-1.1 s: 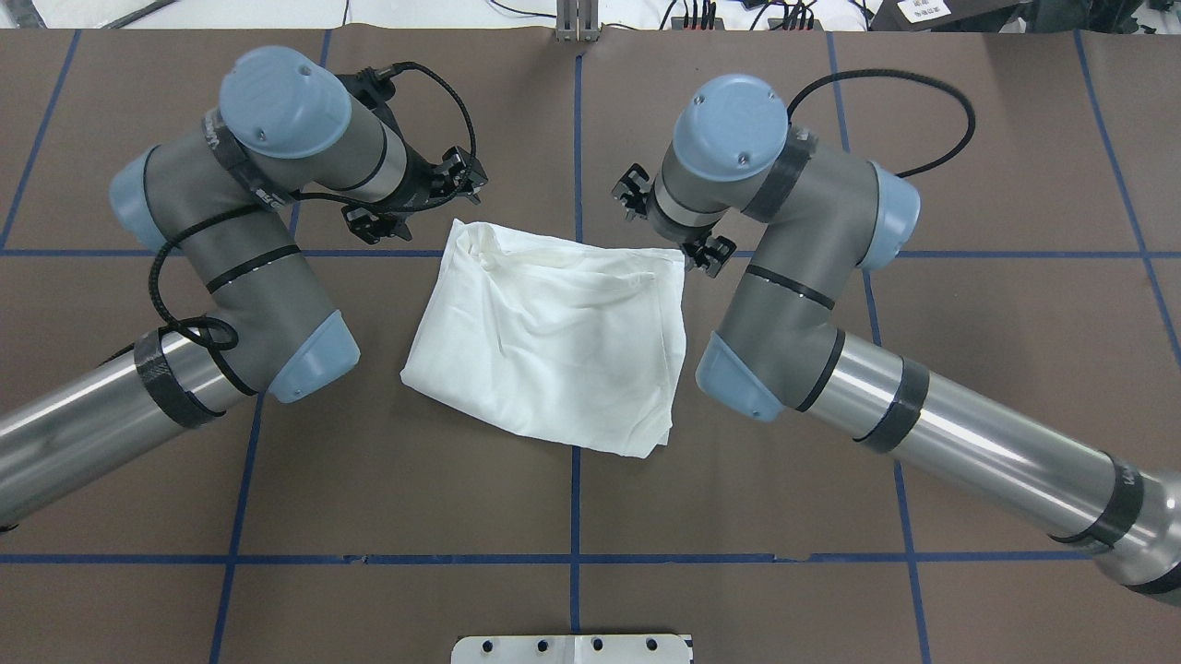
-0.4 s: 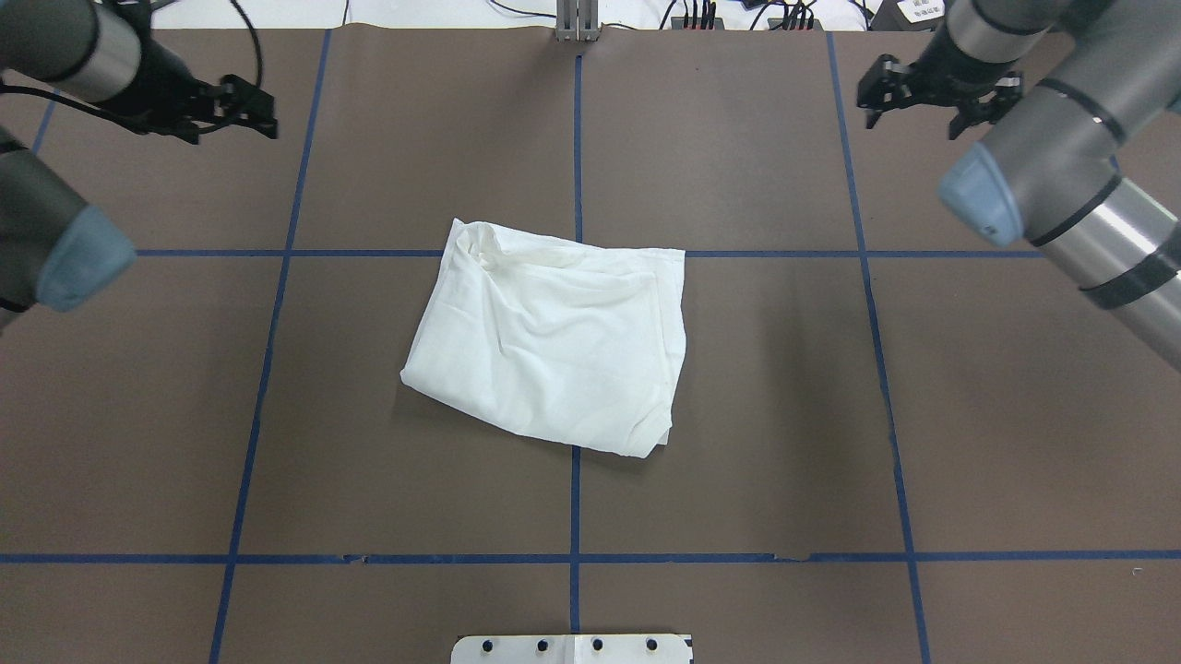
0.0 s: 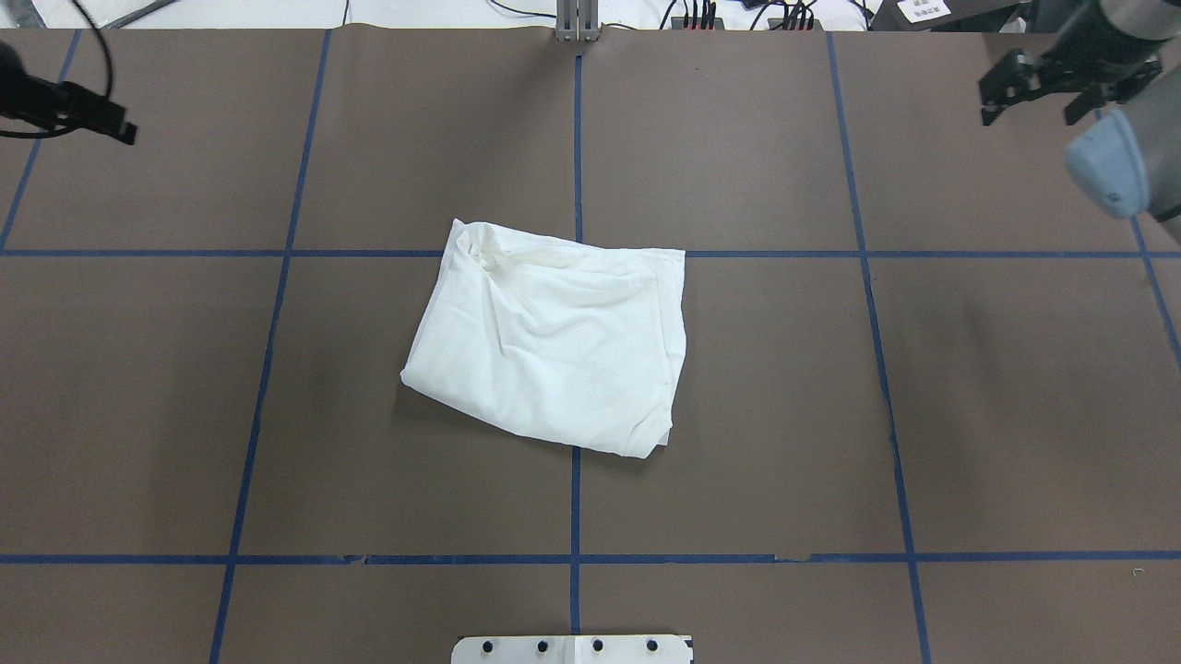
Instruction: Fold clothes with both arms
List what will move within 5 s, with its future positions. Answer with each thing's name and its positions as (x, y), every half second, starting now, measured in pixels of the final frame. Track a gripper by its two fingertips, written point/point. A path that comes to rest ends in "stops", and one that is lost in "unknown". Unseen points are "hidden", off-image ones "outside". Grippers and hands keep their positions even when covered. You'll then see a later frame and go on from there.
robot's left gripper: (11, 128)/(85, 146) outside outside outside outside outside outside outside stops
robot's right gripper: (1023, 123)/(1100, 119) outside outside outside outside outside outside outside stops

